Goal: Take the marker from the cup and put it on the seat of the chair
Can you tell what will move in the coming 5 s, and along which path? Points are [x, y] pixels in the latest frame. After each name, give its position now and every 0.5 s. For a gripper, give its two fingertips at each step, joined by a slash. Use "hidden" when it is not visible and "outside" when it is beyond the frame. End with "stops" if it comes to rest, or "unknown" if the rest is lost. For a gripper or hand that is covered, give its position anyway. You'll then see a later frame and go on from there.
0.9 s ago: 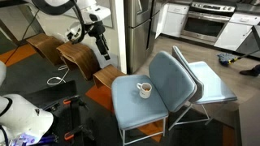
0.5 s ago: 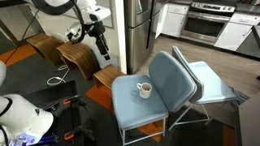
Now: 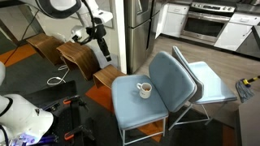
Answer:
gripper: [110, 60]/[107, 53] [126, 62]/[118, 58] [144, 66]/[134, 63] [148, 68]/[137, 66] [148, 69]/[136, 67] [143, 80]/[132, 78] [147, 84]/[136, 82] [151, 85]/[140, 83] [151, 85]/[142, 83] [150, 87]/[142, 85] [149, 89]/[143, 88]

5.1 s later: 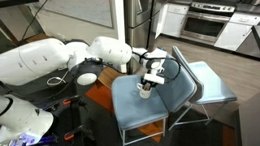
orange-capped marker: [145, 92] [145, 92] [145, 92] [145, 91] [145, 91] [147, 89] [150, 88] [153, 88] [150, 94] [142, 102] [140, 107]
gripper: [149, 90]/[144, 88] [149, 90]/[143, 89] [147, 90]/[143, 89] [145, 91]/[143, 90] [145, 90]/[144, 90] [149, 89]/[148, 89] [153, 89]/[152, 89] [156, 88]/[154, 88] [151, 96]/[149, 96] [143, 103]/[142, 103] [146, 104]/[140, 101]

